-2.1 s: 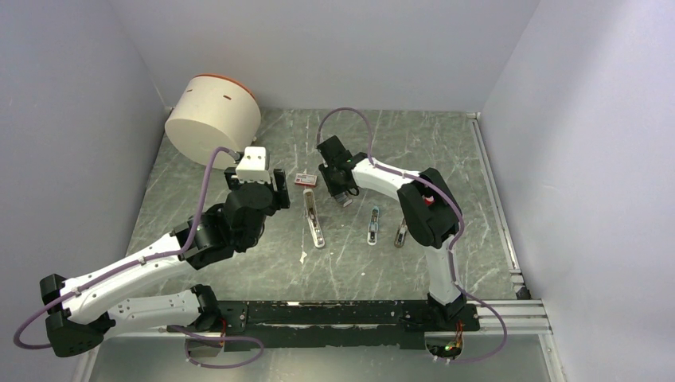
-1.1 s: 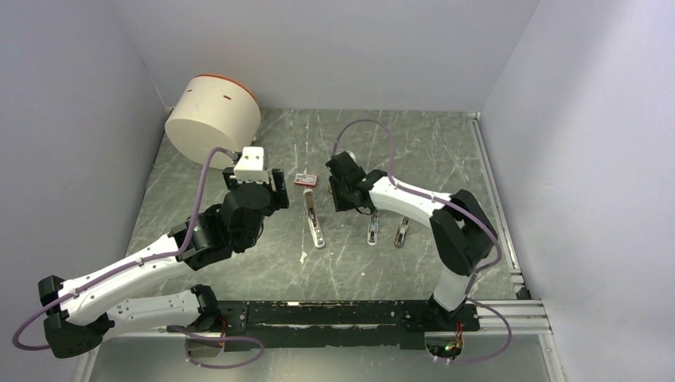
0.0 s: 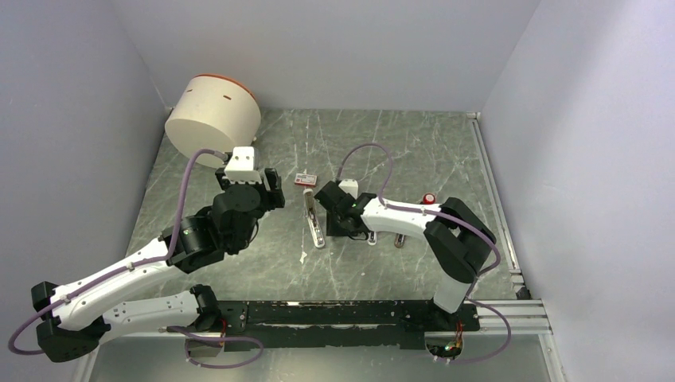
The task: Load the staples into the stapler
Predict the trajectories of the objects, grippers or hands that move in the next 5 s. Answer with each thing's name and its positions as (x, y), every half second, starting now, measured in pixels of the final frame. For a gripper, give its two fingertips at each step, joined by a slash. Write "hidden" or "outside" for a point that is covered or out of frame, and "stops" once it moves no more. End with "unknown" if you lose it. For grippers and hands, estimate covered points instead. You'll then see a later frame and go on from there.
robot's left gripper: (250, 176)/(279, 176) (250, 176)/(279, 176) (250, 176)/(279, 176) (250, 176)/(279, 176) (249, 177)/(278, 176) (249, 177)/(278, 176) (250, 177)/(278, 177) (257, 178)/(285, 179) (266, 178)/(293, 181) stops
robot's right gripper: (332, 231)/(343, 232) (337, 228)/(344, 228) (342, 233)/(345, 233) (338, 235)/(345, 234) (331, 236)/(340, 234) (335, 237)/(339, 236) (345, 222)/(349, 222) (373, 219)/(378, 220) stops

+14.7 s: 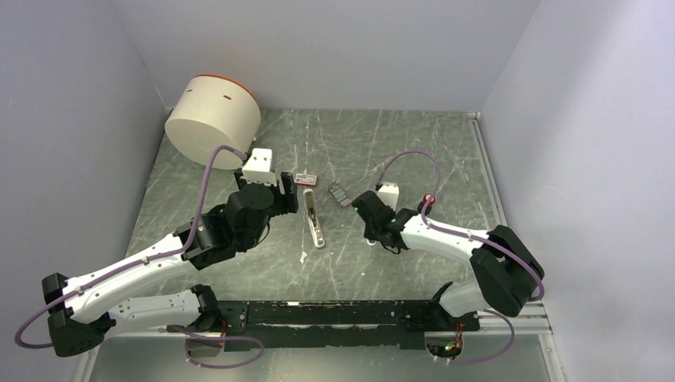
robot's right gripper: (371, 230)/(375, 230) (367, 226)/(377, 227) (339, 202)/(351, 200) (331, 190)/(338, 188) (333, 187)/(338, 186) (333, 186)/(339, 184) (332, 184)/(337, 183) (333, 184)/(336, 183) (334, 181)/(337, 180) (334, 182)/(337, 181) (334, 223)/(338, 223)

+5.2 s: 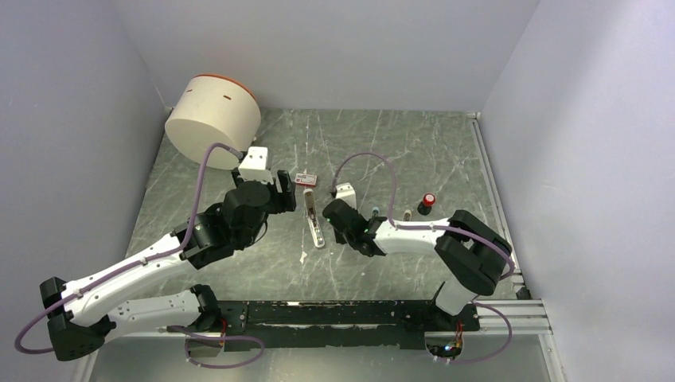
robot's right gripper: (338, 229)/(342, 228) (337, 233)/(342, 231) (337, 236)/(348, 233) (340, 234)/(355, 234) (339, 232)/(355, 234) (341, 232)/(351, 233) (342, 235)/(351, 236) (342, 234)/(349, 234) (344, 233)/(348, 233) (348, 230)/(351, 230) (384, 220)/(388, 221)

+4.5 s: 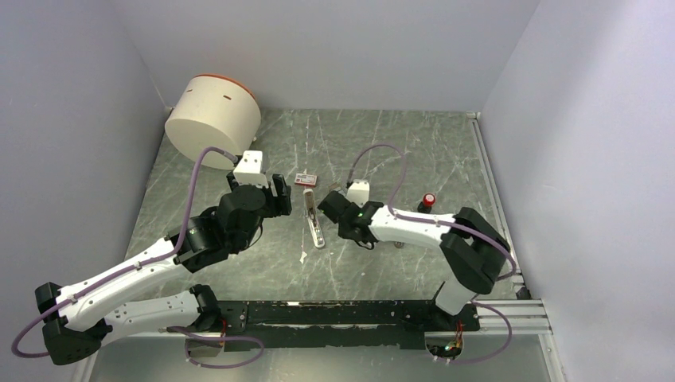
robot's left gripper: (262, 184)/(289, 186) (265, 185)/(291, 187) (268, 187)/(294, 189) (268, 187)/(294, 189) (269, 187)/(295, 189) (269, 187)/(295, 189) (269, 187)/(295, 189) (269, 187)/(295, 189) (269, 187)/(295, 189) (276, 192)/(301, 193) (282, 220)/(295, 219)
robot's right gripper: (348, 229)/(352, 229) (388, 220)/(392, 221) (403, 228)/(407, 229) (402, 230)/(406, 231) (402, 229)/(406, 231) (402, 231)/(406, 232) (400, 231)/(405, 232) (399, 232)/(408, 234) (394, 224)/(405, 227) (385, 215)/(397, 218) (341, 192)/(360, 191)

